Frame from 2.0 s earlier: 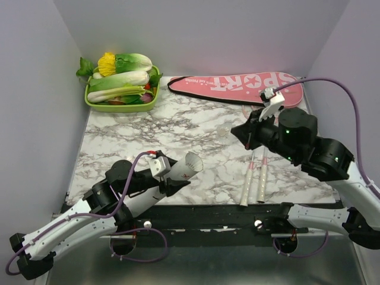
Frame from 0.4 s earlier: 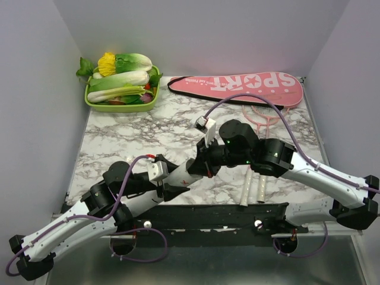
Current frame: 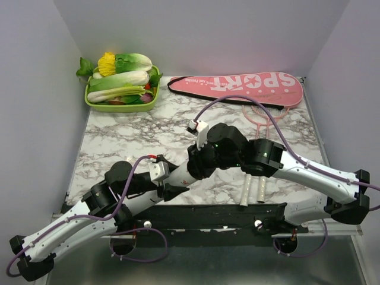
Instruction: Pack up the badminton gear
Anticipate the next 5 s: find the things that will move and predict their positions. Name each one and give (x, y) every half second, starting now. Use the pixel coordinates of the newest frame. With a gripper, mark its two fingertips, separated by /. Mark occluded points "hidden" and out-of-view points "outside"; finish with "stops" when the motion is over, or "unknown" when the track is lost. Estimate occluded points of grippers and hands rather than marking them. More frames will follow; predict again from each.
clear tube lid: hidden hidden hidden (235, 140) (234, 140) (234, 140) (233, 140) (225, 138) (212, 154) (205, 170) (203, 174)
robot's left gripper: (185, 170)/(190, 188) (185, 169)/(190, 187) (185, 169)/(190, 186) (182, 164)/(189, 181) (181, 164)/(187, 180) (181, 164)/(187, 180) (183, 164)/(190, 181) (189, 170)/(194, 187) (193, 176)/(196, 193) stops
robot's right gripper: (184, 173)/(187, 170) (207, 149)/(215, 145) (233, 138)/(242, 138) (235, 133)/(244, 134) (234, 138)/(240, 138) (237, 139)/(237, 139) (237, 140)/(237, 140) (225, 133)/(225, 133) (213, 158)/(213, 158) (208, 172)/(208, 172) (204, 180)/(204, 180)

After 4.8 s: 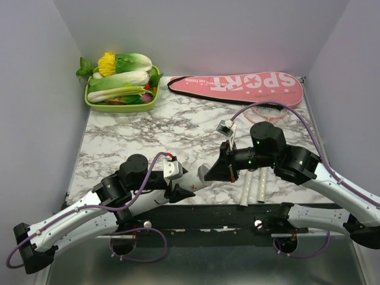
white shuttlecock tube: (164, 193) (164, 193) (163, 193) (162, 194) (161, 194) (160, 194) (159, 191) (160, 175) (153, 153) (135, 152) (126, 157)
clear tube lid: (203, 174) (202, 175) (201, 175) (200, 176) (199, 177) (198, 178) (197, 174) (200, 153) (195, 121) hidden hidden
robot's left gripper: (194, 177)/(196, 194) (193, 177)/(196, 194) (193, 177)/(195, 195) (192, 177)/(194, 195) (190, 177)/(192, 195) (189, 178)/(191, 196) (186, 177)/(189, 195) (183, 157)/(189, 176) (180, 131)/(188, 144) (149, 128)/(160, 135) (133, 132)/(146, 137)
robot's right gripper: (205, 178)/(205, 178) (203, 181)/(203, 181) (201, 181)/(201, 181) (198, 184)/(199, 184) (198, 186)/(199, 182) (192, 174)/(194, 171) (190, 172)/(191, 171) (219, 164)/(222, 162) (225, 168)/(228, 166) (220, 174)/(224, 172) (218, 176)/(225, 173)

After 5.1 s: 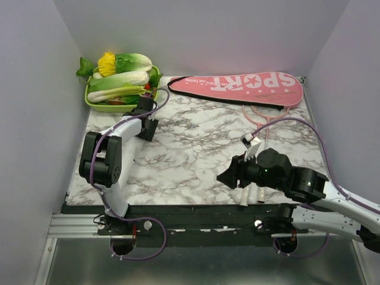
pink racket bag: (241, 89) (241, 89) (241, 89) (241, 89) (241, 89) (241, 89) (241, 89) (244, 89) (245, 94) (226, 108) (205, 126)
robot's left gripper: (132, 133)/(146, 139) (121, 121)/(139, 126) (140, 111)/(161, 117) (161, 143)/(176, 153) (166, 149)/(180, 160) (167, 150)/(180, 160) (167, 150)/(181, 161) (167, 150)/(180, 161) (163, 148)/(177, 159) (162, 146)/(176, 159) (168, 147)/(183, 157)
robot's right gripper: (217, 177)/(225, 173) (210, 172)/(222, 167) (224, 135)/(238, 138) (220, 110)/(229, 119) (221, 103)/(225, 114) (229, 94)/(231, 105) (231, 97)/(232, 103) (234, 100)/(234, 100) (241, 91)/(241, 91) (227, 104)/(227, 104) (217, 124)/(217, 124)

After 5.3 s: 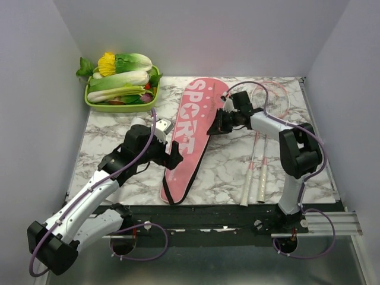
robot's left gripper: (167, 148)/(183, 158) (164, 148)/(182, 159) (170, 160)/(184, 174) (178, 167)/(189, 182) (179, 172)/(190, 185) (183, 177)/(189, 185) (187, 182)/(187, 182) (193, 173)/(193, 173) (191, 166)/(191, 166) (189, 162)/(189, 162) (190, 161)/(190, 161)
robot's right gripper: (208, 133)/(209, 133) (213, 137)/(220, 138) (222, 152)/(231, 151) (224, 158)/(232, 157) (223, 160)/(231, 159) (222, 160)/(230, 158) (222, 160)/(230, 159) (224, 160)/(232, 160) (245, 148)/(252, 150) (266, 134)/(274, 139) (265, 137)/(273, 141)

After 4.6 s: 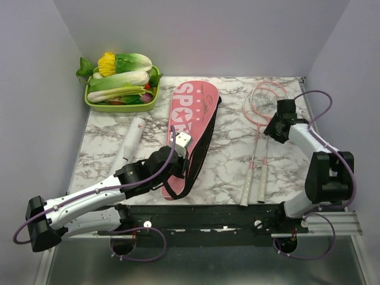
pink racket bag: (191, 137) (191, 137) (191, 137) (191, 135) (192, 132) (192, 131) (190, 132) (187, 134) (183, 136) stops
pink and white badminton racket: (267, 139) (267, 139) (270, 136) (261, 140) (249, 158) (243, 176) (233, 179) (218, 167) (204, 155) (198, 151) (198, 151)
pink badminton racket: (256, 142) (256, 142) (250, 139) stops
robot's left gripper: (190, 161)/(190, 161) (190, 161)/(190, 161) (189, 161)/(189, 161) (189, 159)/(189, 159) (188, 153)/(188, 153) (189, 151)/(189, 151) (187, 156)/(187, 156) (190, 166)/(190, 166) (191, 167)/(191, 167) stops
robot's right gripper: (267, 134)/(276, 139) (266, 138)/(272, 141) (269, 138)/(269, 138) (260, 134)/(260, 134) (249, 164)/(249, 164) (244, 180)/(244, 180) (228, 176)/(228, 176) (203, 155)/(203, 155) (194, 148)/(205, 148) (208, 164)/(220, 162) (211, 205)/(222, 201)

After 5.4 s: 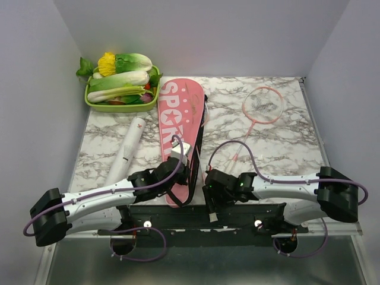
pink and white badminton racket: (197, 151) (192, 147) (188, 142) (187, 141) (188, 142) (189, 143) (188, 143) (187, 144) (185, 144) hidden hidden
robot's left gripper: (190, 170)/(190, 170) (190, 171)/(190, 171) (191, 175)/(191, 175) (191, 174)/(191, 174) (191, 176)/(191, 176) (192, 178)/(192, 178) (192, 178)/(192, 178) (190, 180)/(190, 180) (190, 179)/(190, 179) (189, 180)/(189, 180) (187, 177)/(187, 177)
robot's right gripper: (207, 212)/(218, 208) (209, 208)/(210, 208) (198, 188)/(200, 187) (192, 188)/(198, 187) (196, 183)/(207, 183) (203, 189)/(211, 188) (197, 191)/(200, 191) (191, 192)/(193, 193) (184, 191)/(186, 191) (177, 194)/(179, 194) (180, 192)/(183, 192)

